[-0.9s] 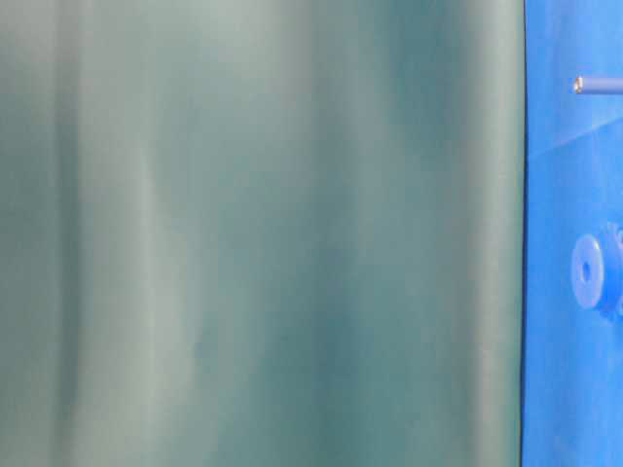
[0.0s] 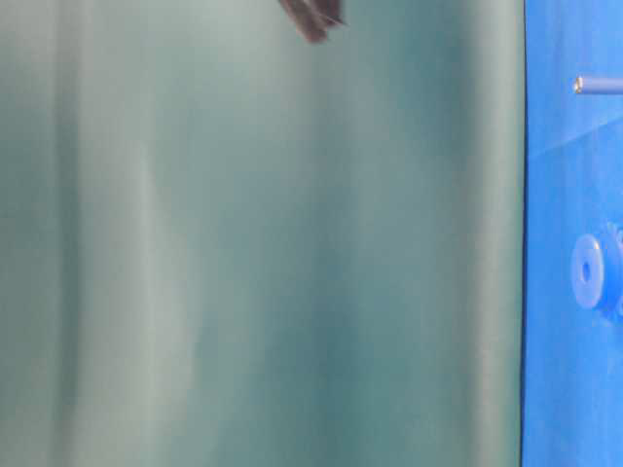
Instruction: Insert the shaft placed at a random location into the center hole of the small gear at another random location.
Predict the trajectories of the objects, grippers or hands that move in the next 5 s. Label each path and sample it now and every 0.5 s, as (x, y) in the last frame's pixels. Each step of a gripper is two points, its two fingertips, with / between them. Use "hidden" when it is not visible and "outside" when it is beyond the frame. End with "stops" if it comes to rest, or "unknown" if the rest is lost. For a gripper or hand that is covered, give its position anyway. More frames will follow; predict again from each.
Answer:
light blue shaft: (614, 86) (614, 86) (614, 86) (614, 86) (609, 83) (541, 81) (518, 95) (509, 196) (509, 275) (538, 277) (549, 277)
black robot gripper: (335, 23)/(318, 39) (453, 58)/(425, 63) (572, 92)/(532, 88) (591, 96)/(569, 96) (582, 94)/(572, 95) (512, 91)/(504, 92) (492, 107)/(481, 109) (482, 209)/(475, 209) (482, 288)/(477, 287) (512, 292)/(504, 291) (524, 294)/(515, 293)

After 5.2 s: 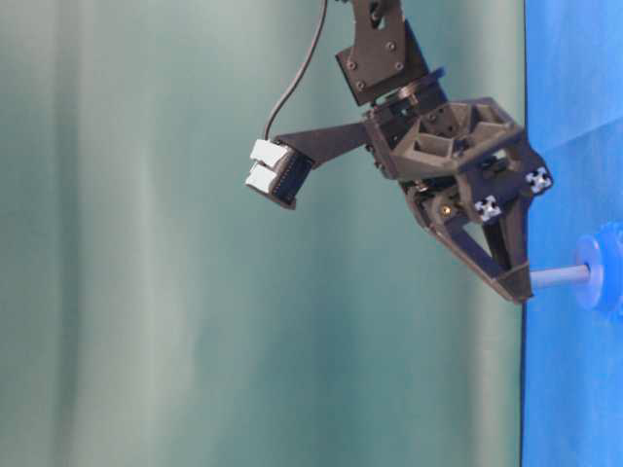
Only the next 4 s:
light blue shaft: (549, 277) (488, 274) (524, 274) (545, 274) (523, 273) (489, 273) hidden hidden hidden
black robot gripper: (524, 295)/(515, 294) (463, 288)/(457, 288) (498, 289)/(491, 289) (519, 289)/(512, 289) (497, 287)/(490, 287) (480, 285)/(474, 286) (519, 286)/(513, 287) (558, 287)/(552, 288) (582, 288)/(575, 288)

